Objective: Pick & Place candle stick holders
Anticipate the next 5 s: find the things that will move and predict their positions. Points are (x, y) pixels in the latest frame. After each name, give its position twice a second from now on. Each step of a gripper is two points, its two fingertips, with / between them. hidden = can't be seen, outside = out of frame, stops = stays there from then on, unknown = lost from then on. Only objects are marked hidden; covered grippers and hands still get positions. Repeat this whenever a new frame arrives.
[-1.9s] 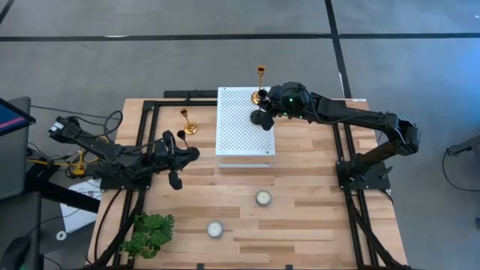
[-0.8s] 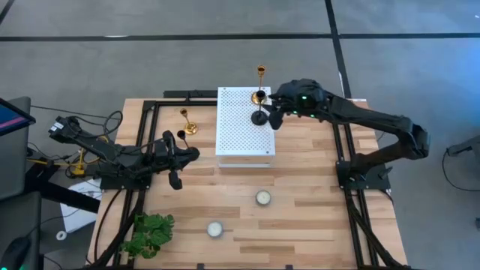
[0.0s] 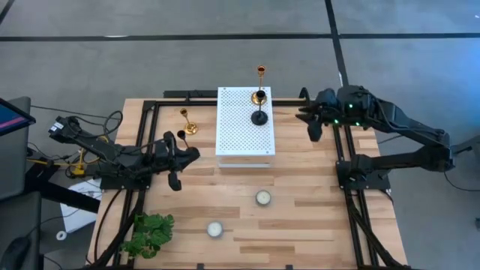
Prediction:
left gripper: (199, 155)/(199, 157) (203, 161)/(203, 163) (207, 168)/(207, 169) (210, 173)/(210, 175) (209, 176)/(209, 178) stops
right gripper: (299, 109)/(295, 116) (293, 136)/(290, 141) (288, 163)/(286, 167) (282, 185)/(280, 189) (268, 190)/(268, 195) (258, 192)/(263, 199) (257, 191)/(267, 200) (257, 192)/(268, 201) (258, 193)/(268, 200) (258, 183)/(267, 190) (257, 166)/(267, 173)

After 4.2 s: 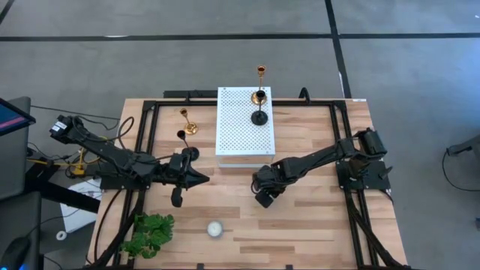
right gripper: (258, 193)/(268, 200) (258, 176)/(267, 184) (257, 159)/(267, 167) (257, 142)/(266, 150) (257, 130)/(266, 138) (256, 127)/(266, 136) (254, 129)/(263, 138) (251, 132)/(261, 140) (253, 128)/(263, 137) stops

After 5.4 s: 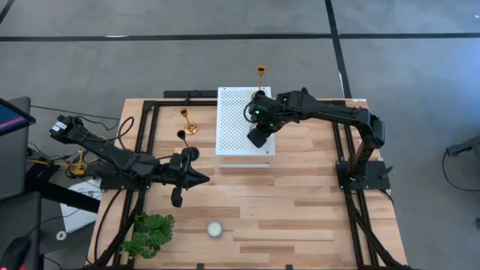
left gripper: (209, 178)/(209, 180) (209, 178)/(209, 180) (209, 178)/(209, 180) (210, 177)/(210, 178) (212, 172)/(212, 174) (217, 168)/(217, 170) (221, 157)/(221, 159) (222, 147)/(222, 148) (222, 141)/(222, 143) (222, 138)/(222, 140) (221, 135)/(221, 137)
right gripper: (253, 126)/(263, 135) (253, 124)/(265, 136) (253, 125)/(266, 136) (256, 129)/(266, 138) (260, 137)/(266, 143) (265, 145)/(266, 149) (278, 144)/(278, 146) (283, 135)/(283, 137) (279, 129)/(279, 131) (271, 125)/(271, 127) (263, 121)/(263, 123)

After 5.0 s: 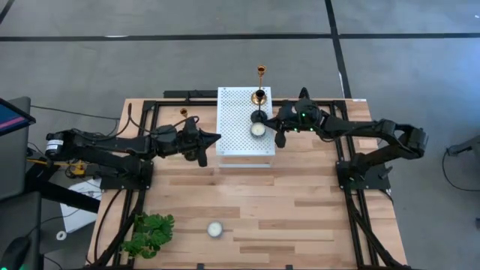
left gripper: (221, 135)/(221, 137) (223, 137)/(223, 138) (236, 126)/(236, 127) (246, 124)/(246, 126) (248, 126)/(248, 127) (249, 128)/(249, 130) (250, 130)/(250, 132) (241, 127)/(241, 129) (210, 122)/(211, 124) (200, 137)/(200, 138) (199, 151)/(199, 153)
right gripper: (263, 121)/(263, 123) (265, 122)/(265, 124) (275, 118)/(275, 120) (277, 117)/(277, 119) (277, 117)/(277, 119) (277, 117)/(277, 119) (277, 117)/(277, 119) (278, 116)/(278, 118) (282, 114)/(282, 115) stops

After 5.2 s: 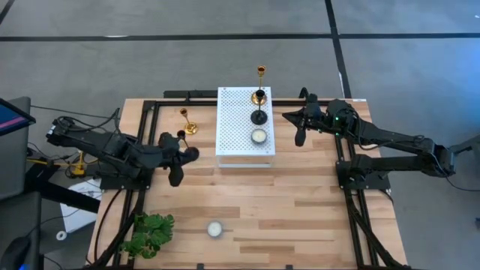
left gripper: (198, 154)/(198, 155) (187, 129)/(187, 131) (183, 104)/(183, 105) (189, 90)/(189, 92) (177, 93)/(177, 95) (167, 101)/(167, 102) (170, 111)/(170, 112) (173, 118)/(173, 119) (176, 124)/(176, 126) (178, 130)/(180, 132) (176, 131)/(182, 137)

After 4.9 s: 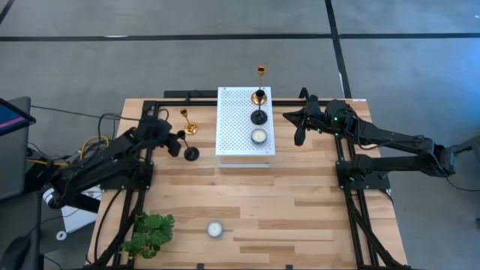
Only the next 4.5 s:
gold candlestick holder: (188, 123) (188, 123) (188, 123) (188, 123) (188, 123) (188, 123) (187, 123) (181, 118) (174, 113) (169, 107)
left gripper: (176, 133)/(181, 137) (176, 124)/(185, 138) (176, 123)/(186, 137) (177, 121)/(187, 133) (179, 116)/(190, 127) (183, 116)/(191, 124) (187, 118)/(190, 120) (180, 114)/(183, 116) (173, 110)/(176, 113) (168, 105)/(170, 107)

